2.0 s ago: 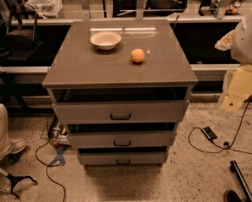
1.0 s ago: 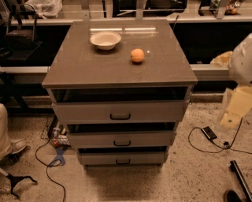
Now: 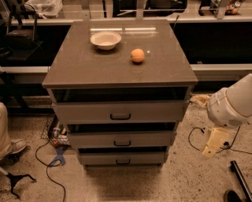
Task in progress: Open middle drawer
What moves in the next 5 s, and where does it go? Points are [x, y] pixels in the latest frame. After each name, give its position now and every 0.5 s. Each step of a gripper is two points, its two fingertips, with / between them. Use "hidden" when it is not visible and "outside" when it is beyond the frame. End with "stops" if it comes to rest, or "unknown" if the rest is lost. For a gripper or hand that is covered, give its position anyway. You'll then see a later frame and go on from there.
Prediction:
robot gripper: [191, 100]/[206, 156] [179, 110]/[192, 162] [171, 117]/[183, 166] [165, 123]/[177, 169] [157, 129]/[171, 173] [154, 135]/[167, 176] [152, 135]/[166, 175] [149, 132]/[160, 172] [144, 129]/[154, 166] [139, 127]/[147, 163] [136, 126]/[142, 160]

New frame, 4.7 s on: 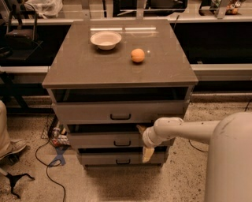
gray drawer with black handle: [122, 136] [122, 136] [122, 137] [122, 137] [122, 138] [122, 139] [122, 139] [122, 139] [122, 139] [122, 140] [122, 142]
robot gripper: [137, 126]/[144, 162] [136, 126]/[140, 159] [135, 128]/[137, 151] [135, 130]/[136, 144] [136, 132]/[137, 145] [137, 133]/[138, 146] [139, 130]/[141, 154] [141, 126]/[144, 163] [142, 128]/[146, 165] [145, 133]/[145, 156] [146, 138]/[146, 154]

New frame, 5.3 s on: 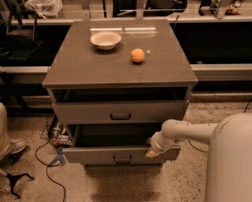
gray drawer with black handle: [122, 144] [122, 143] [122, 145] [122, 145] [122, 145] [122, 145] [122, 145] [122, 146] [122, 148] [122, 151] [122, 153]
robot gripper: [147, 142]/[146, 155] [147, 142]/[146, 156] [148, 144]/[148, 158] [148, 145]/[148, 159] [148, 145]/[148, 159] [149, 139]/[151, 170] [148, 139]/[154, 176] [152, 145]/[155, 171] [154, 151]/[156, 171] [156, 156]/[158, 173] [158, 162]/[160, 175]

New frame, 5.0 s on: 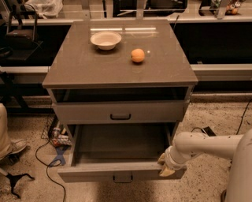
gray drawer with black handle: [122, 153] [122, 153] [122, 153] [122, 153] [122, 153] [122, 153] [122, 153] [122, 154] [122, 155] [122, 158] [122, 159]
robot gripper: [158, 162]/[160, 175] [158, 162]/[160, 175] [158, 162]/[160, 175] [159, 162]/[161, 175] [159, 162]/[161, 175] [159, 157]/[165, 184] [159, 151]/[169, 194] [160, 160]/[166, 190] [161, 165]/[163, 181] [162, 171]/[165, 185] [163, 172]/[165, 186]

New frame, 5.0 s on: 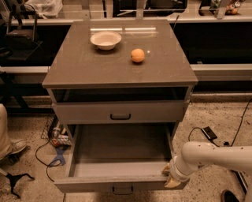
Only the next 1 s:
robot gripper: [163, 172]/[165, 186] [163, 170]/[166, 187] [163, 164]/[167, 188]

